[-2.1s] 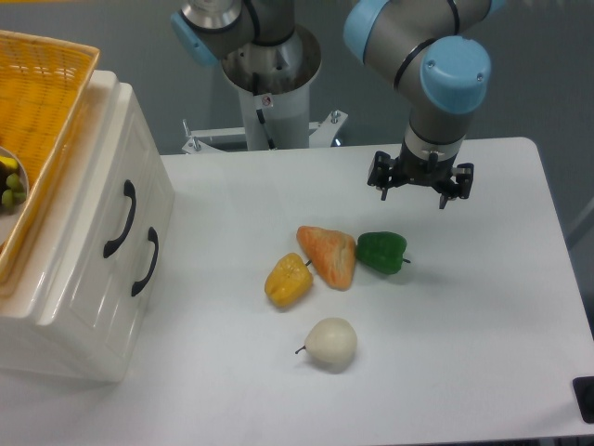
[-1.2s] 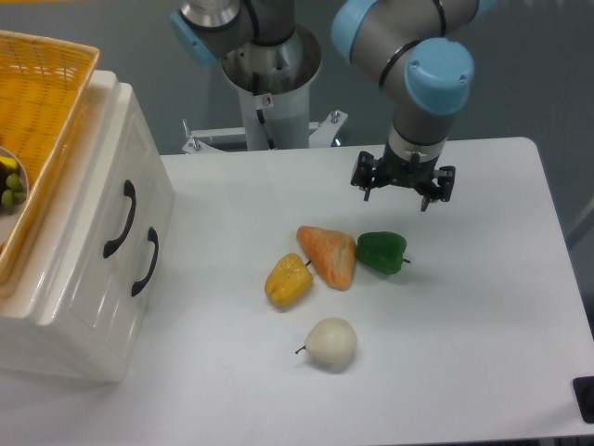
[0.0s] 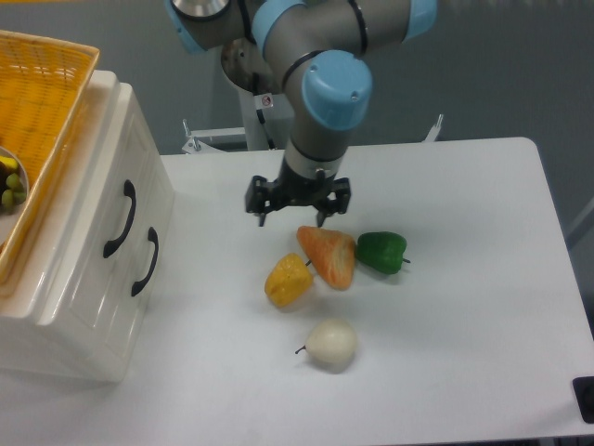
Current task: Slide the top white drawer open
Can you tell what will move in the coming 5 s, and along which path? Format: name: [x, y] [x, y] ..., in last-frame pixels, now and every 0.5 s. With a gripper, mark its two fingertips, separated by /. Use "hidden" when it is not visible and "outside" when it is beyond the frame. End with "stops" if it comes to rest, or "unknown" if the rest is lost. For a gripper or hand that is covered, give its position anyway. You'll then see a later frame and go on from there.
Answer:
gripper: [315, 222]/[262, 220] [265, 230]/[210, 226] [223, 230]/[167, 224] [195, 230]/[138, 223] [188, 230]/[130, 222] [183, 232]/[126, 223] [180, 230]/[123, 221] [182, 224]/[125, 216] stops

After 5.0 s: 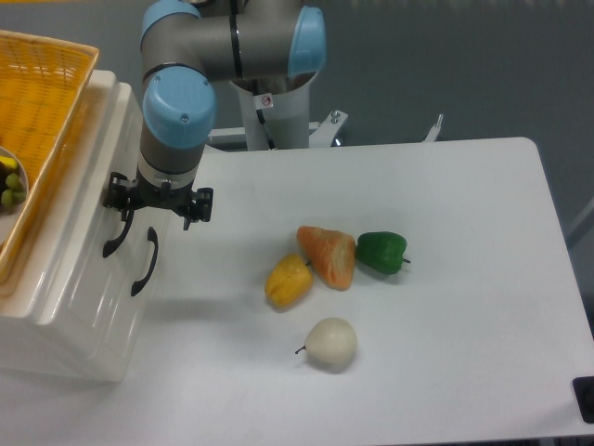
white top drawer with black handle: [35, 219] [40, 219] [53, 221] [69, 222] [82, 224] [98, 226] [118, 226] [134, 223] stops
gripper: [183, 224]/[127, 216] [188, 224]/[132, 217] [201, 223]/[146, 217] [220, 225]/[165, 221] [234, 224]/[178, 222] [251, 224]/[196, 224] [269, 222]/[215, 225] [289, 216]/[236, 221] [289, 213]/[237, 219] [287, 215]/[234, 220] [291, 211]/[239, 216]

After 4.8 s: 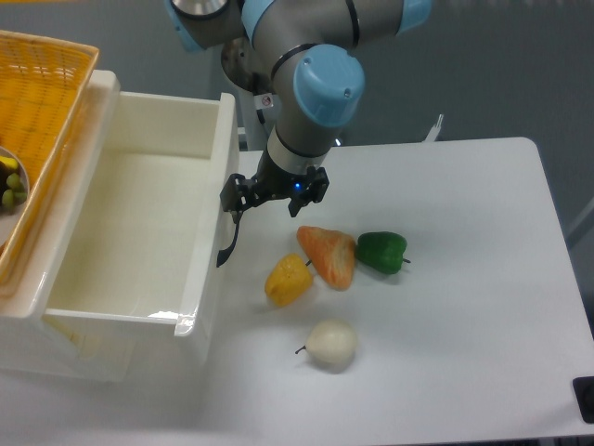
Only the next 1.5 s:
gripper: [288, 212]/[236, 217] [297, 209]/[246, 216] [346, 195]/[293, 206] [406, 205]/[350, 205]

